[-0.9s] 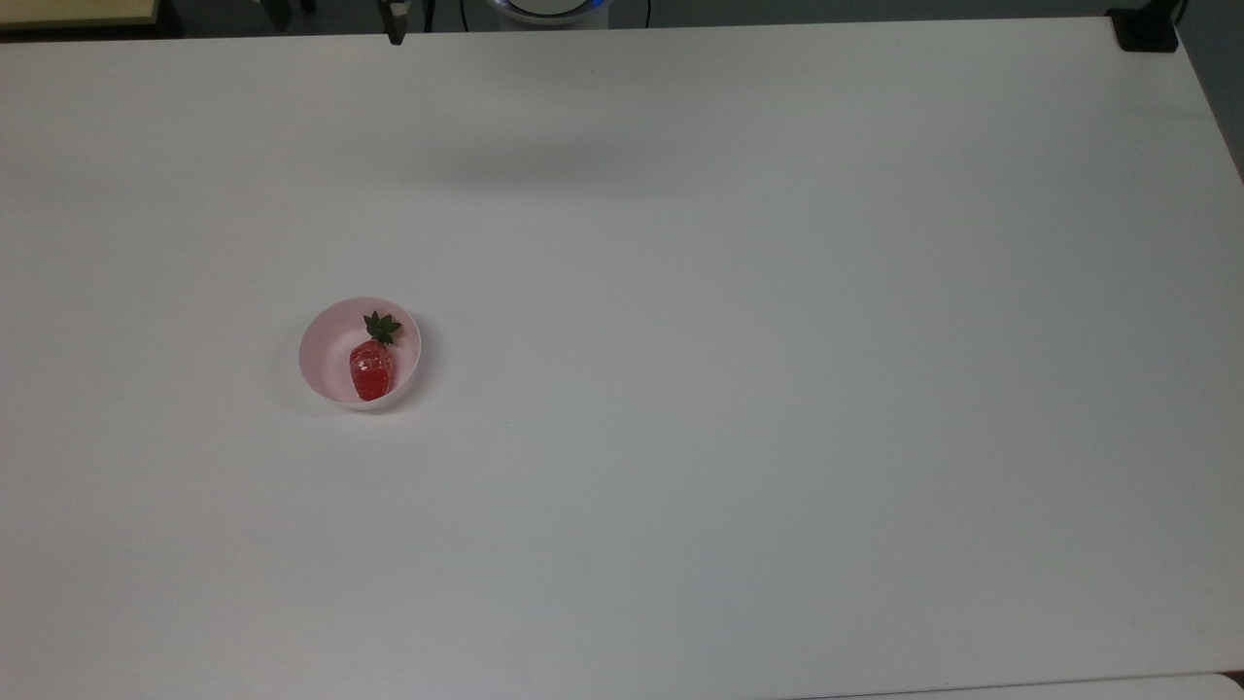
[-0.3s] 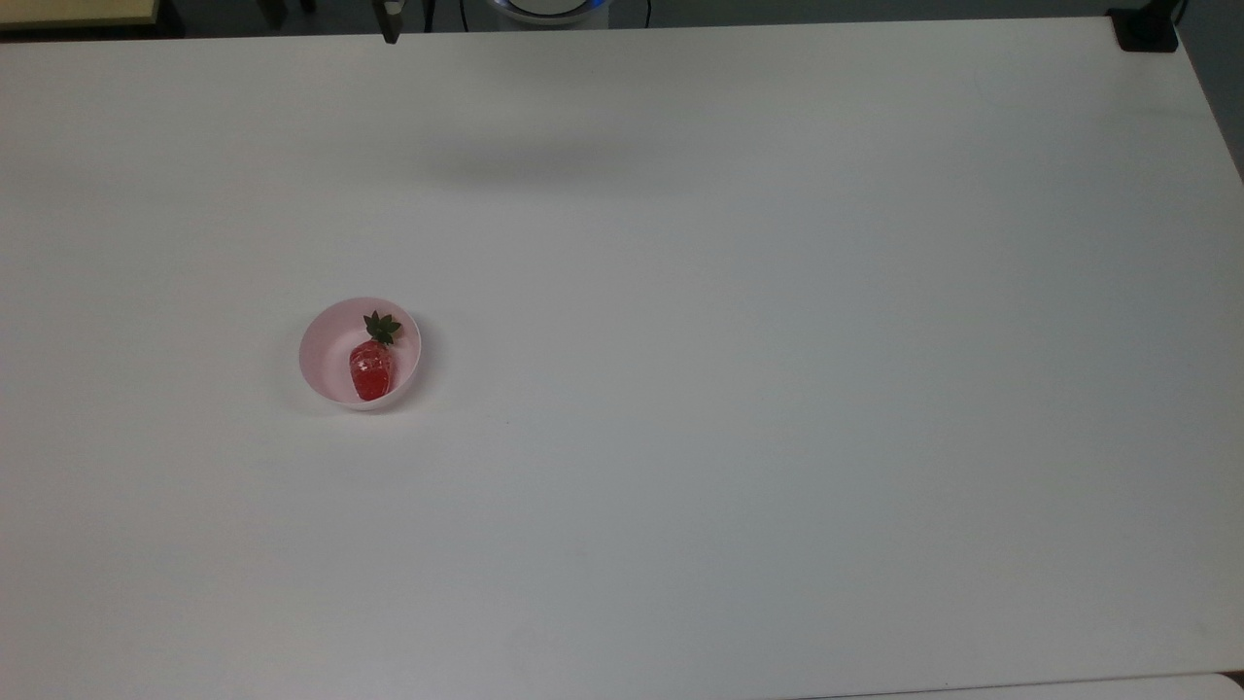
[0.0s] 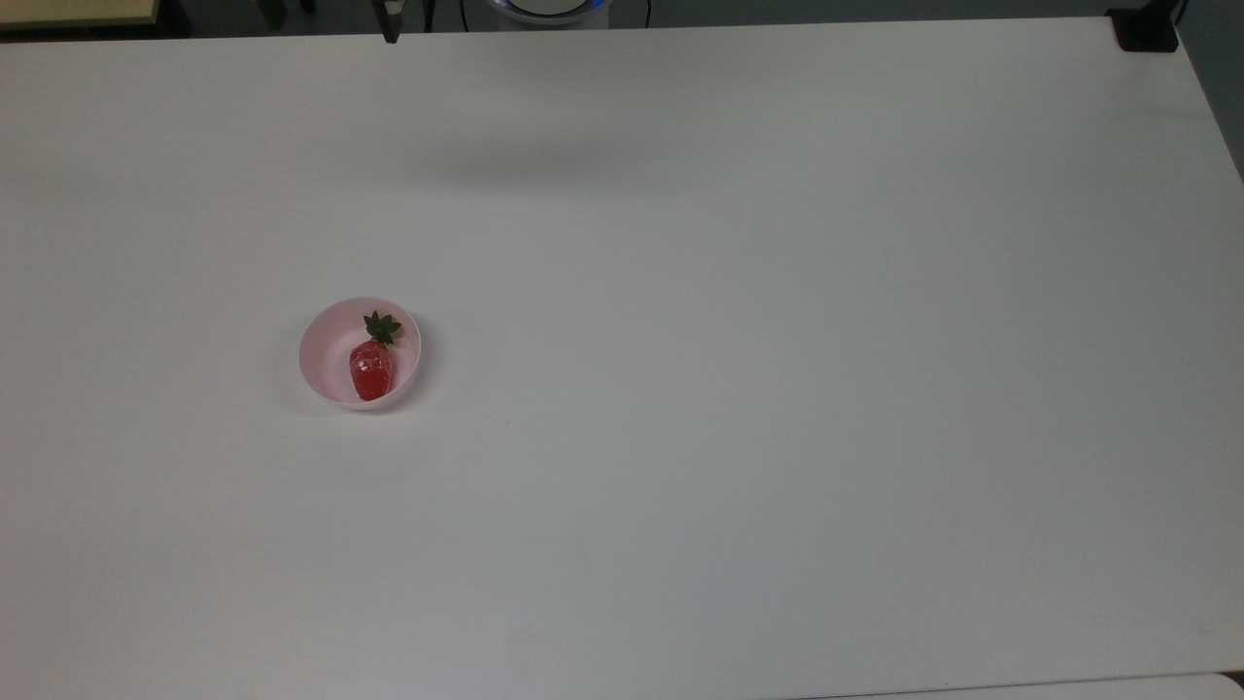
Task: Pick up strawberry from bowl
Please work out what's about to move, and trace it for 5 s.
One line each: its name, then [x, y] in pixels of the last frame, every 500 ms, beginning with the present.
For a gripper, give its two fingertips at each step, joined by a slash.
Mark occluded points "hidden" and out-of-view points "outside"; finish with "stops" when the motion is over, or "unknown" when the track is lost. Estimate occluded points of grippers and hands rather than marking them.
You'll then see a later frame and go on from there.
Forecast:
red strawberry: [375, 358] [375, 358] [375, 358] [375, 358] [375, 358] [375, 358] [377, 362] [369, 365] [346, 361] [339, 346] [365, 302]
black robot gripper: [276, 27]/[391, 41] [274, 35]/[394, 39] [257, 80]/[376, 75] [215, 250]/[329, 250] [272, 323]/[375, 320] [312, 370]/[410, 376] [309, 373]/[398, 379] [311, 366]/[392, 375] [321, 365]/[370, 375] [316, 352]/[366, 361] [340, 306]/[390, 313]

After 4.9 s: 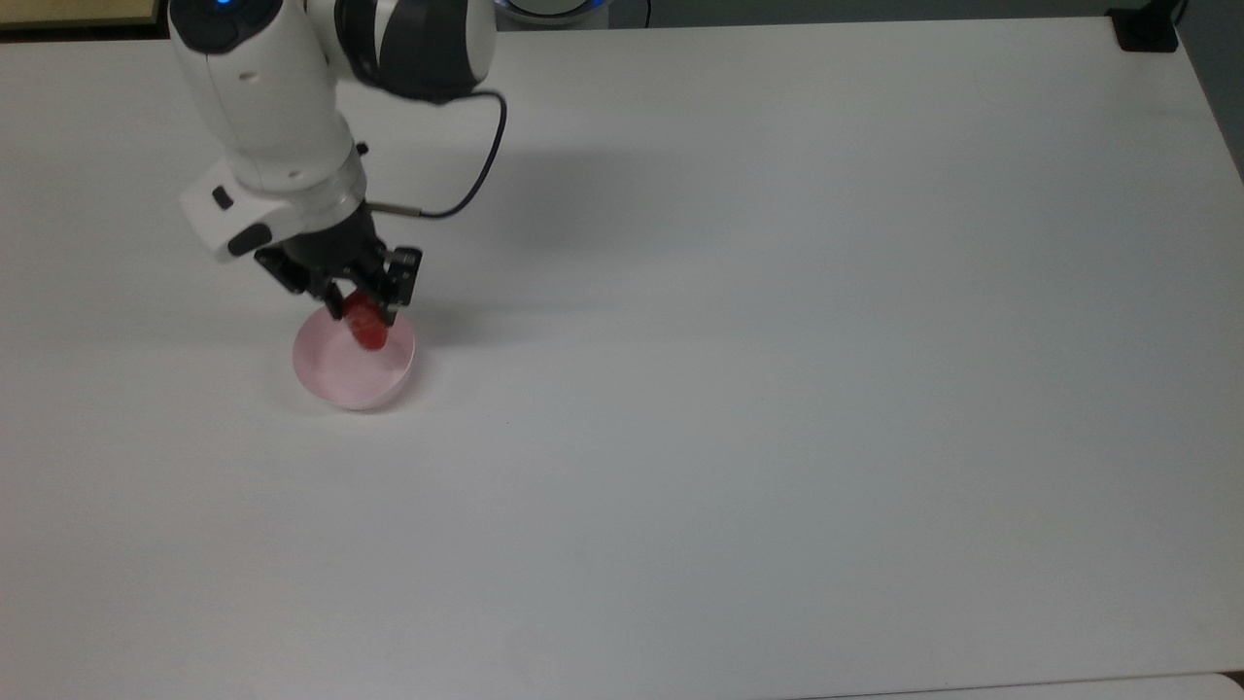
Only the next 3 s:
red strawberry: [362, 311] [390, 235] [350, 190] [276, 202] [262, 227] stops
black robot gripper: [336, 315]/[387, 323] [369, 243]/[418, 244] [330, 198]/[379, 196] [257, 209]/[304, 208] [223, 237]/[293, 234] [214, 203]/[311, 201] [216, 157]/[321, 159]

